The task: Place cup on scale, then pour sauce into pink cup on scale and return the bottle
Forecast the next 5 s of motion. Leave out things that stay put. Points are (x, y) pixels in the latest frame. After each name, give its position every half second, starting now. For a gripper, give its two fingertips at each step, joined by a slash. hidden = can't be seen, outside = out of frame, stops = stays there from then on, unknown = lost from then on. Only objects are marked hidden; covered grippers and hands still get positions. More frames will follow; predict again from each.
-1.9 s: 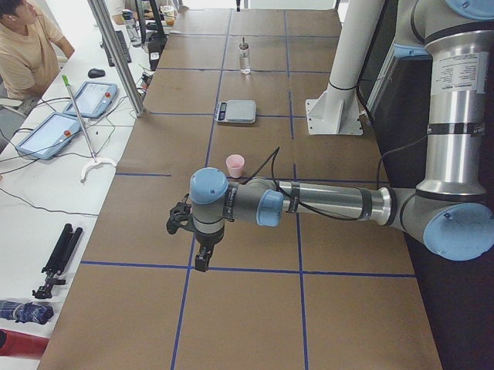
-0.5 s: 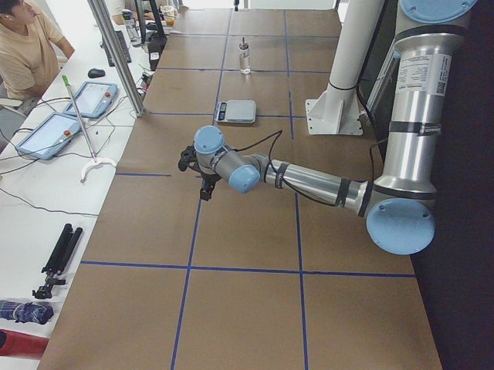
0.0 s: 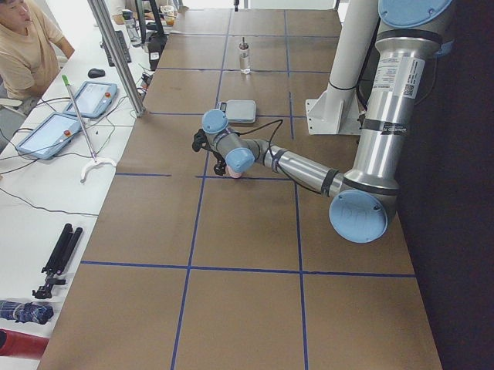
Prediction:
pink cup: (235, 166) (235, 166) (235, 164) (235, 162) (236, 155) (236, 125) (237, 103) (235, 99) (235, 101) stops
robot's left gripper: (224, 173)/(231, 156) (228, 176)/(234, 162) (230, 177)/(236, 164) (234, 174)/(237, 165) (234, 163)/(234, 162) (233, 122)/(233, 121) (238, 104)/(238, 104) (237, 103)/(237, 103) (237, 104)/(237, 104) (237, 105)/(238, 97) (235, 103)/(237, 91)

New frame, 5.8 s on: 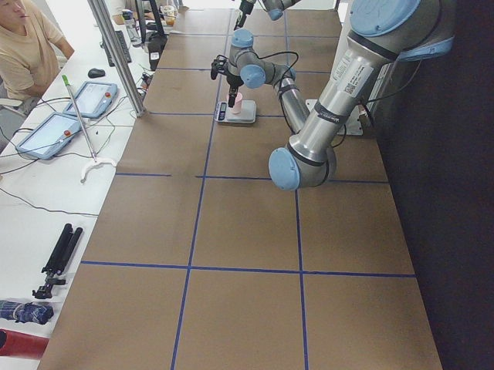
robot's left gripper: (231, 107)/(234, 95) (231, 108)/(234, 95) (232, 107)/(234, 94) (232, 107)/(234, 94) (232, 107)/(234, 94) (232, 107)/(234, 93) (230, 108)/(232, 94) (217, 121)/(221, 107) (207, 128)/(212, 115) (204, 131)/(210, 118) (203, 132)/(210, 119)
robot's right gripper: (238, 34)/(237, 32) (253, 39)/(251, 39) (261, 51)/(256, 50) (262, 58)/(256, 56) (259, 59)/(255, 55) (259, 59)/(255, 53) (256, 58)/(253, 51) (253, 61)/(251, 53) stops

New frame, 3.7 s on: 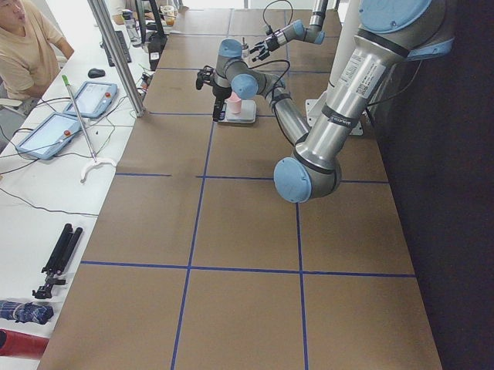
robot's left gripper: (212, 124)/(217, 110) (205, 129)/(211, 116) stops
robot's right gripper: (253, 61)/(251, 53) (252, 60)/(250, 52) (250, 60)/(249, 52) (249, 61)/(248, 53) (249, 64)/(248, 55) (248, 64)/(247, 55) (245, 63)/(245, 55) (244, 66)/(244, 57) (244, 66)/(243, 58) (242, 65)/(242, 59) (239, 61)/(238, 55)

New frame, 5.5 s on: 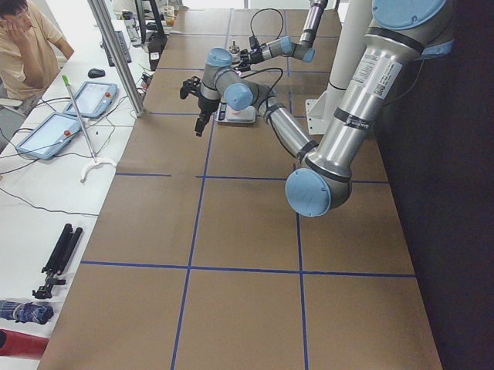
clear glass sauce bottle: (235, 59) (233, 60) (231, 62) (230, 63) (229, 65) (229, 66) (230, 69) (231, 72) stops
robot's left gripper: (199, 136)/(207, 123) (197, 138)/(205, 125) (197, 137)/(205, 125) (197, 138)/(205, 125) (191, 144)/(201, 132) (187, 156)/(198, 144) (183, 168)/(197, 156) (187, 176)/(202, 163) (193, 176)/(208, 161) stops
robot's right gripper: (233, 70)/(232, 62) (230, 76)/(229, 68) stops

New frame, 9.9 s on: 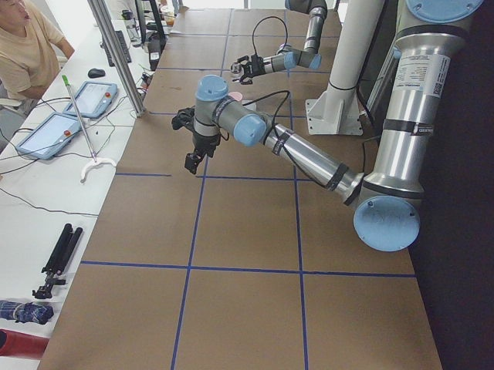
clear glass sauce bottle: (236, 69) (237, 64) (239, 58) (240, 57) (241, 59) stops
robot's left gripper: (194, 173)/(210, 158) (192, 168)/(208, 153) (190, 162)/(205, 148) (189, 161)/(205, 147) (190, 160)/(205, 146) (190, 160)/(205, 146) (190, 159)/(205, 145) (190, 159)/(205, 144) (191, 160)/(205, 145) stops
robot's right gripper: (232, 78)/(231, 68) (235, 70)/(234, 62) (237, 66)/(237, 58) (238, 68)/(238, 61) (238, 68)/(238, 61) (238, 67)/(238, 60) (240, 67)/(240, 58) (246, 70)/(245, 62) (256, 67)/(253, 58) (263, 59)/(259, 51) (253, 40)/(250, 33)

